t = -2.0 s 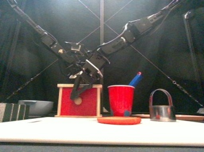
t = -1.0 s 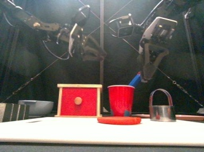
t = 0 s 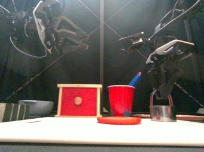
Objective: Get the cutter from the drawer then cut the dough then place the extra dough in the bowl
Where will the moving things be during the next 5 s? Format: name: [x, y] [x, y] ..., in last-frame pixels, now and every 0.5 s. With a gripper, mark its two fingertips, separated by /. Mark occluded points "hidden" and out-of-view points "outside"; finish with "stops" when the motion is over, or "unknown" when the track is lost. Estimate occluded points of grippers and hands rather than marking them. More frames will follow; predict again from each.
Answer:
round metal cutter with handle: [163, 108] [158, 101] [137, 95] [123, 99] [120, 101] [119, 102] stops
robot's left gripper: [83, 45]/[81, 31] [79, 57]/[78, 45] [72, 65]/[70, 54] [70, 67]/[67, 57] [68, 70]/[65, 60] [67, 70]/[65, 60] [69, 69]/[66, 58] [77, 61]/[73, 49] [79, 54]/[73, 43] [82, 67]/[77, 59] [88, 72]/[84, 65]
robot's right gripper: [163, 90]/[155, 92] [156, 82]/[153, 84] [135, 72]/[133, 75] [123, 75]/[122, 78] [118, 78]/[117, 80] [116, 79]/[115, 82] [120, 67]/[118, 74] [139, 49]/[130, 62] [138, 47]/[126, 60] [142, 55]/[133, 66] [139, 65]/[132, 74]

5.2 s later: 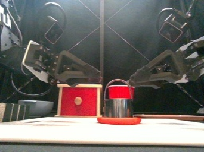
round metal cutter with handle: [119, 102] [119, 102] [119, 102] [119, 102] [119, 102] [118, 103] [118, 105] stops
robot's left gripper: [93, 74]/[89, 68] [101, 79]/[98, 73] [101, 86]/[101, 81] [103, 86]/[102, 81] [102, 88]/[101, 84] [101, 91]/[100, 89] [100, 96]/[99, 95] [98, 106]/[97, 105] [97, 113]/[97, 113] [98, 109]/[97, 109] [100, 100]/[99, 97]
robot's right gripper: [137, 70]/[131, 77] [131, 75]/[126, 81] [129, 77]/[125, 83] [128, 79]/[125, 86] [131, 83]/[127, 87] [131, 88]/[129, 91] [133, 100]/[132, 101] [133, 105]/[132, 106] [133, 105]/[132, 106] [132, 104]/[131, 105] [128, 95]/[126, 99]

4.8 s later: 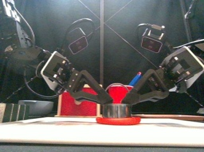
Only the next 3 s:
robot's left gripper: [99, 101]/[99, 99] [101, 94]/[99, 89] [95, 82]/[92, 75] [92, 91]/[88, 88] [93, 94]/[91, 93] [94, 103]/[92, 103] [95, 104]/[93, 104]
robot's right gripper: [130, 99]/[129, 101] [125, 91]/[123, 97] [121, 83]/[120, 90] [124, 75]/[120, 86] [122, 75]/[118, 86] [119, 80]/[117, 88] [118, 81]/[115, 89]

